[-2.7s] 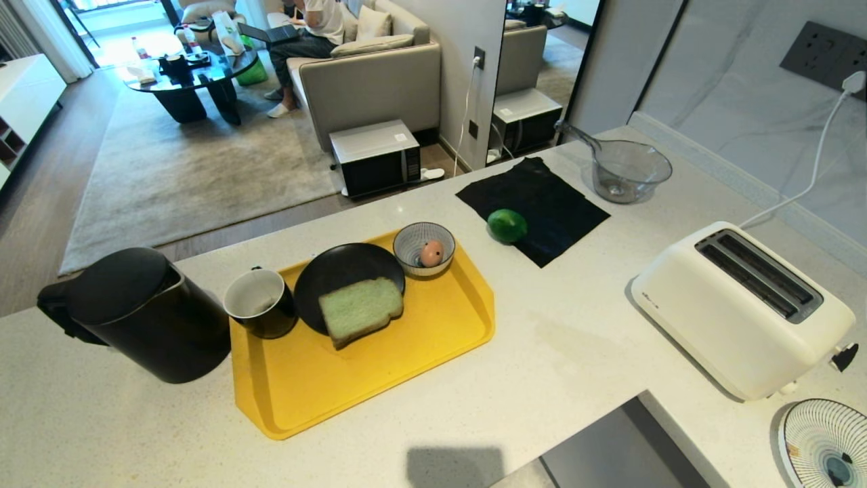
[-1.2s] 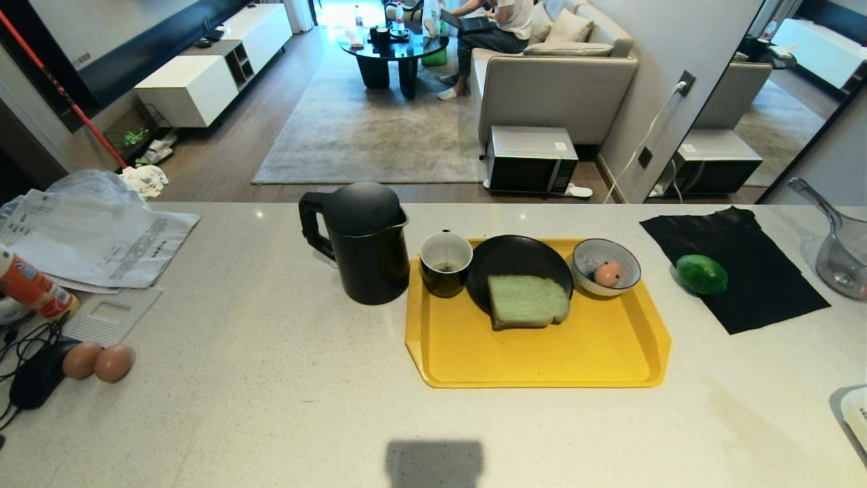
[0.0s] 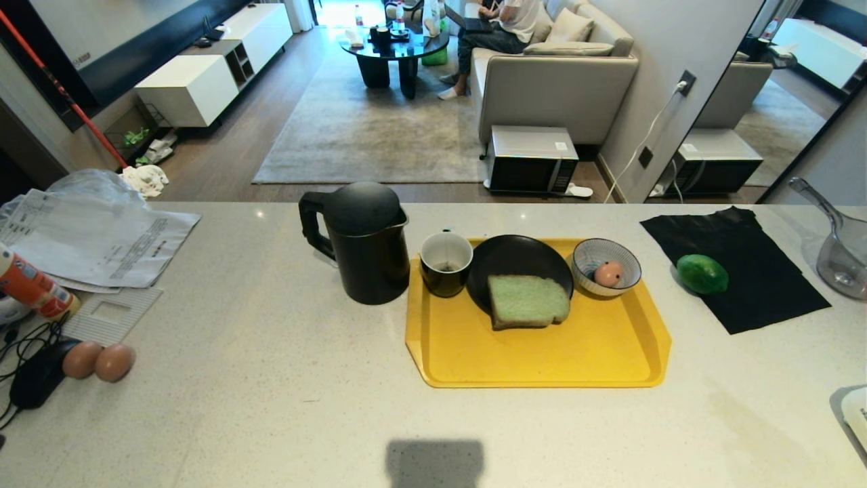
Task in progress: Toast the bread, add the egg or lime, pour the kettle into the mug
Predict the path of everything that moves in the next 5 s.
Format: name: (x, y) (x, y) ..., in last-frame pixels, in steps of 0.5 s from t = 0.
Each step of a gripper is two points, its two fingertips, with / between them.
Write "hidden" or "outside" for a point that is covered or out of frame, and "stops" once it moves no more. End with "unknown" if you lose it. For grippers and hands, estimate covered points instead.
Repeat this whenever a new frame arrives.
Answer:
robot's right gripper: outside outside outside outside outside outside outside outside outside outside (740, 394)/(741, 392)

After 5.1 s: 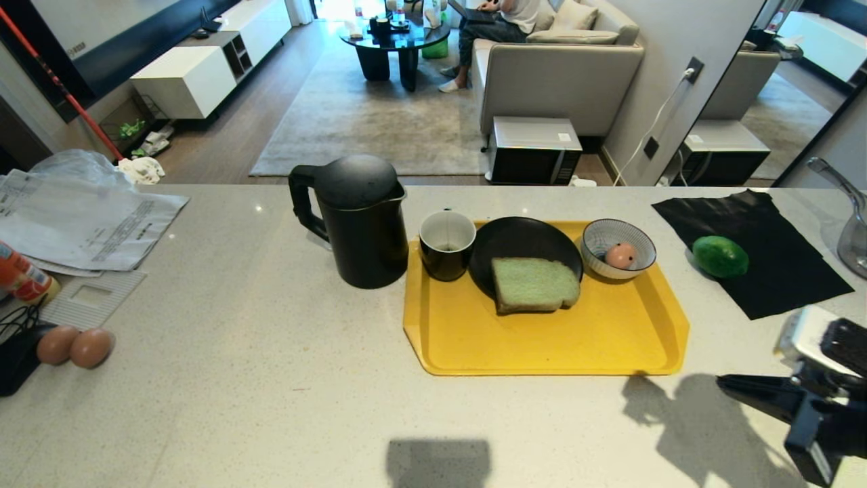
robot's right gripper: (721, 382)/(722, 380) (645, 374)/(645, 373) (611, 384)/(612, 383) (599, 402)/(599, 401) (580, 394)/(581, 393) (575, 391)/(575, 390) (572, 385)/(572, 383) (577, 394)/(577, 393) (595, 388)/(596, 386) (662, 358)/(663, 357) outside

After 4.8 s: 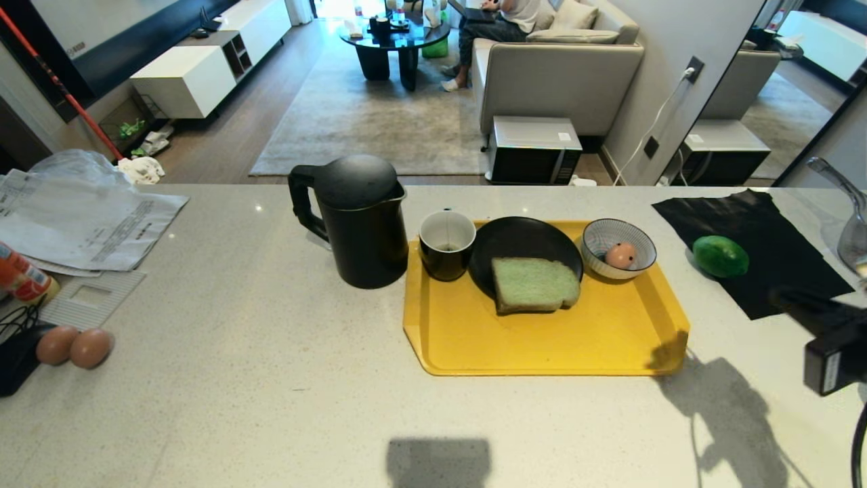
robot's right gripper: (769, 290)/(771, 290) outside outside outside outside outside stops

